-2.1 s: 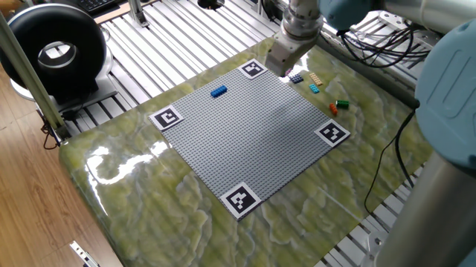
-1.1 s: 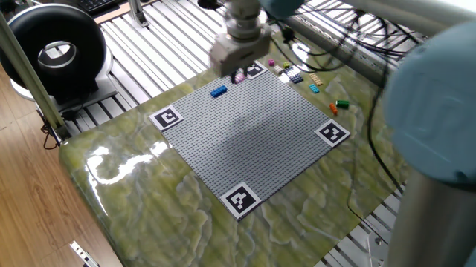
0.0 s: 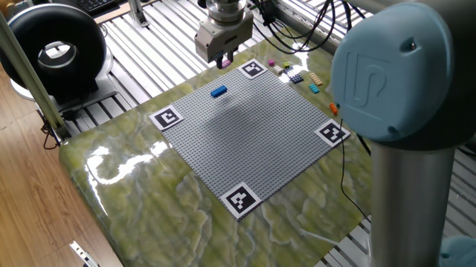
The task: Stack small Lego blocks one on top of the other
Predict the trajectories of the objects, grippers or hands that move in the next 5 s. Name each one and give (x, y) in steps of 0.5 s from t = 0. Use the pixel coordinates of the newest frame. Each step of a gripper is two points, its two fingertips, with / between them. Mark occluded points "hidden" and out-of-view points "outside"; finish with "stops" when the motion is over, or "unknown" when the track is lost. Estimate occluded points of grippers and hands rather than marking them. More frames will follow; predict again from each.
pink Lego brick: (225, 64) (219, 68) (215, 75) (216, 80) (218, 84) (218, 86) stops
gripper: (225, 64)/(227, 62) (218, 70)/(220, 69) (214, 77)/(216, 76) (216, 80)/(218, 79) (217, 84)/(219, 83) (218, 86)/(220, 84) stops

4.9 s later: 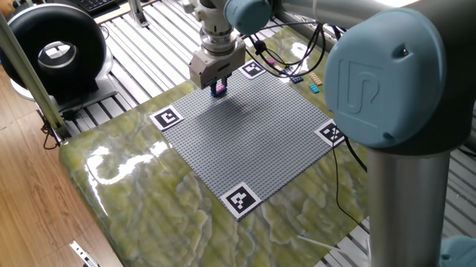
gripper: (219, 88)/(221, 87) (218, 88)/(220, 87) (219, 88)/(221, 87) (219, 88)/(221, 87) (218, 88)/(220, 87) (218, 88)/(219, 87) (219, 88)/(221, 86) (217, 87)/(222, 84) (211, 91)/(226, 79) (209, 94)/(225, 83) (205, 97)/(222, 86)

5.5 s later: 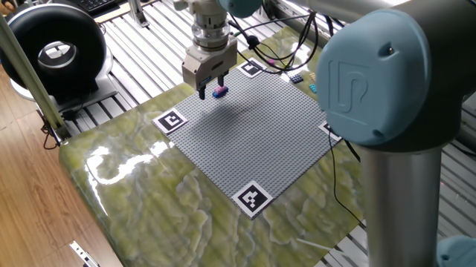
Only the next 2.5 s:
gripper: (204, 97)/(221, 85) (203, 97)/(220, 85) (202, 98)/(220, 86) (204, 96)/(216, 89) (205, 92)/(217, 84) (203, 79)/(206, 77)

